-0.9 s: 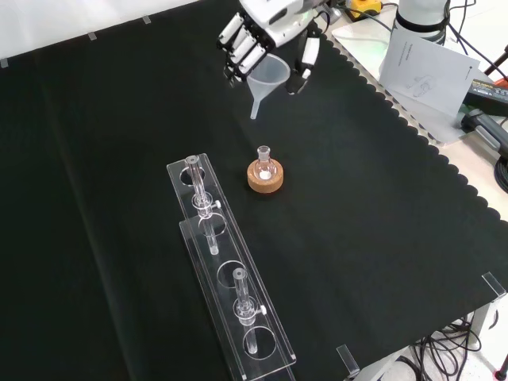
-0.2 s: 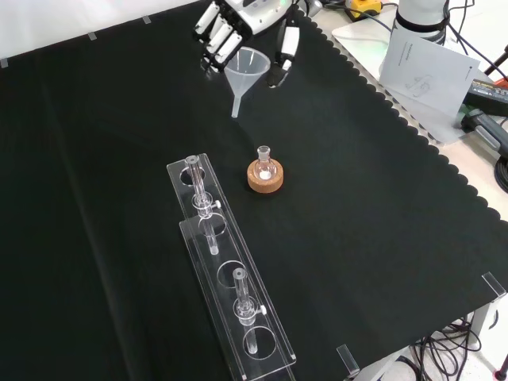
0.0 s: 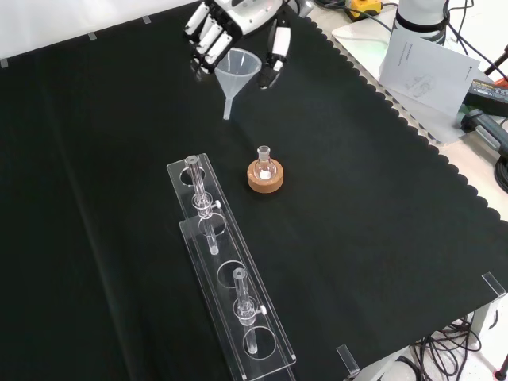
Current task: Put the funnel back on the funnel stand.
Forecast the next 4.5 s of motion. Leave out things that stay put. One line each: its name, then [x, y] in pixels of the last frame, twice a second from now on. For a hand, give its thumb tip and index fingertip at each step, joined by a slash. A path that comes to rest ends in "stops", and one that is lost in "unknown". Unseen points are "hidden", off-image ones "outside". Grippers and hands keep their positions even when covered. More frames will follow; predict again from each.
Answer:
translucent plastic funnel: [236, 75] [221, 83] [198, 106] [197, 115] [197, 124] [200, 139] [199, 148] [192, 163] stops
white five-fingered robot hand: [264, 86]/[202, 77] [249, 94]/[187, 87] [229, 116]/[164, 112] [227, 124]/[162, 123] [228, 133]/[162, 134] [231, 147]/[166, 151] [229, 155]/[166, 162] [241, 154]/[166, 161] [253, 131]/[174, 132] [259, 114]/[179, 110]

